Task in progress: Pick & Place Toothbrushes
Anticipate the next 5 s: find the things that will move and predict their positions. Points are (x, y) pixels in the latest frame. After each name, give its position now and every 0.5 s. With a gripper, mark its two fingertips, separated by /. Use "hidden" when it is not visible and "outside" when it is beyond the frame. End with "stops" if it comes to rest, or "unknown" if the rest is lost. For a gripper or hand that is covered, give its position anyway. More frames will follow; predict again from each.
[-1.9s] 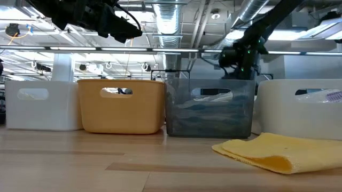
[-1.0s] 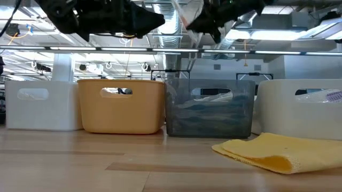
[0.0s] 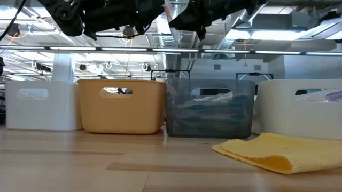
wrapped red toothbrush: (171, 16) (167, 15) (164, 14) (160, 13) (159, 13) (148, 18) (114, 39) (74, 62) (47, 80) (44, 86) (41, 92)
robot's left gripper: (164, 8)/(163, 2) (164, 9)/(164, 3) (164, 9)/(163, 2) (164, 9)/(163, 3) (164, 5)/(164, 4) (156, 12)/(156, 11) (124, 45)/(124, 45) (92, 72)/(93, 71) (78, 92)/(78, 92) (71, 101)/(72, 100) (72, 89)/(78, 82)
robot's right gripper: (169, 25)/(169, 26) (168, 19)/(168, 19) (165, 12)/(165, 12) (158, 19)/(158, 20) (158, 21)/(159, 24) (164, 10)/(167, 26) (187, 28)/(190, 41) (198, 50)/(202, 60) (199, 51)/(204, 61) (202, 53)/(206, 63) (203, 55)/(209, 65)

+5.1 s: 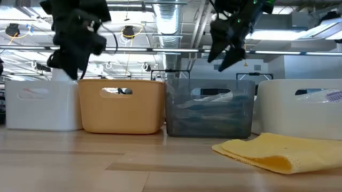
robot's left gripper: (76, 80)/(82, 71) (95, 48)/(99, 38) (110, 41)/(112, 29) (115, 36)/(117, 21) (115, 34)/(116, 19) (117, 34)/(117, 19) (117, 34)/(112, 22) (117, 38)/(110, 28) (116, 37)/(109, 27) stops
robot's right gripper: (207, 61)/(217, 70) (245, 68)/(257, 73) (288, 86)/(289, 86) (296, 96)/(294, 95) (301, 97)/(297, 99) (299, 96)/(320, 96) (294, 103)/(321, 103) (295, 121)/(323, 118) (277, 129)/(302, 129) (280, 131)/(290, 131) (281, 129)/(281, 129)

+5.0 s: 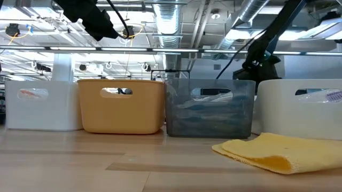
robot's left gripper: (116, 36)/(108, 26) (116, 36)/(109, 26) (115, 48)/(107, 39) (117, 46)/(109, 37) (114, 43)/(104, 33) (112, 40)/(102, 29) (112, 40)/(102, 30) (113, 43)/(104, 33) (130, 17)/(127, 7) outside outside
robot's right gripper: (281, 129)/(281, 129) (254, 123)/(254, 123) (255, 111)/(259, 111) (242, 113)/(260, 116) (244, 114)/(263, 117) (244, 127)/(263, 128) (242, 120)/(243, 120) (219, 86)/(219, 86) (205, 27)/(205, 27) outside outside

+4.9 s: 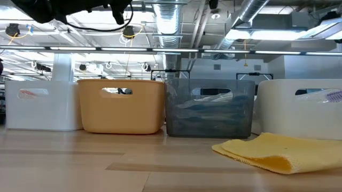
wrapped red toothbrush: hidden (174, 2) (170, 3) (166, 5) (161, 6) (161, 6) (153, 19) (114, 41) (69, 63) (38, 81) (35, 87)
robot's left gripper: outside (164, 1)/outside outside outside outside outside (163, 3)/(163, 3) (122, 35)/(123, 34) (86, 77)/(86, 77) (64, 92)/(64, 92) (69, 100)/(70, 99)
robot's right gripper: outside outside outside outside (163, 3)/(163, 3) (164, 2)/(164, 2) outside/(164, 5) outside/(177, 14) (192, 8)/(195, 23) (194, 11)/(196, 25) (194, 11)/(196, 25)

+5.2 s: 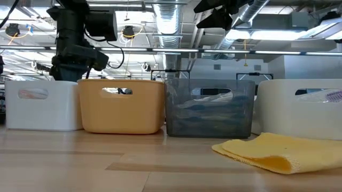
wrapped red toothbrush: (37, 96) (37, 96) (37, 96) (37, 96) (37, 96) (37, 96) (36, 96) (33, 95) (6, 92) hidden hidden
wrapped red toothbrush: (35, 89) (35, 88) (35, 88) (35, 88) (35, 88) (35, 88) (34, 88) (32, 88) (5, 86) hidden hidden
white plastic bin: (46, 106) (46, 106) (46, 106) (46, 106) (46, 106) (46, 106) (45, 106) (43, 106) (33, 105) (22, 103) (22, 103)
orange plastic bin: (122, 106) (122, 106) (122, 106) (122, 106) (122, 106) (122, 106) (122, 106) (122, 106) (121, 106) (113, 105) (113, 105)
translucent gray bin: (209, 108) (209, 108) (209, 108) (209, 108) (209, 108) (209, 108) (209, 108) (209, 108) (212, 108) (220, 107) (220, 107)
robot's left gripper: (69, 100)/(72, 99) (67, 87)/(71, 79) (103, 47)/(101, 37) (124, 52)/(125, 49) (123, 79)/(126, 76) (120, 82)/(121, 81) (112, 96)/(112, 96) (110, 103)/(110, 103) (109, 103)/(109, 103) (107, 99)/(107, 99) (119, 85)/(119, 85)
robot's right gripper: (194, 12)/(197, 26) (198, 14)/(200, 26) (207, 30)/(209, 35) (206, 54)/(208, 58) (201, 87)/(205, 92) (194, 87)/(197, 92) (178, 98)/(178, 98) (166, 104)/(166, 104) (163, 103)/(163, 103) (163, 104)/(163, 104) (167, 93)/(167, 93)

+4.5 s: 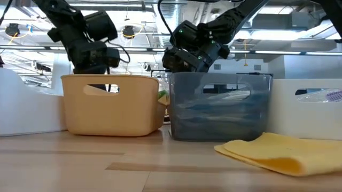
robot's left gripper: (107, 99)/(107, 99) (119, 85)/(119, 85) (126, 75)/(126, 75) (129, 66)/(129, 66) (128, 68)/(128, 68) (127, 72)/(127, 72) (124, 74)/(124, 74) (115, 66)/(115, 66) (106, 101)/(106, 101) (111, 110)/(109, 110) (106, 118)/(103, 119)
robot's right gripper: (163, 104)/(163, 104) (167, 93)/(167, 93) (174, 82)/(174, 82) (177, 36)/(177, 36) (178, 41)/(178, 41) (175, 42)/(175, 42) (186, 51)/(186, 51) (188, 31)/(188, 31) (186, 39)/(188, 43) (178, 41)/(183, 51) (179, 37)/(184, 49)

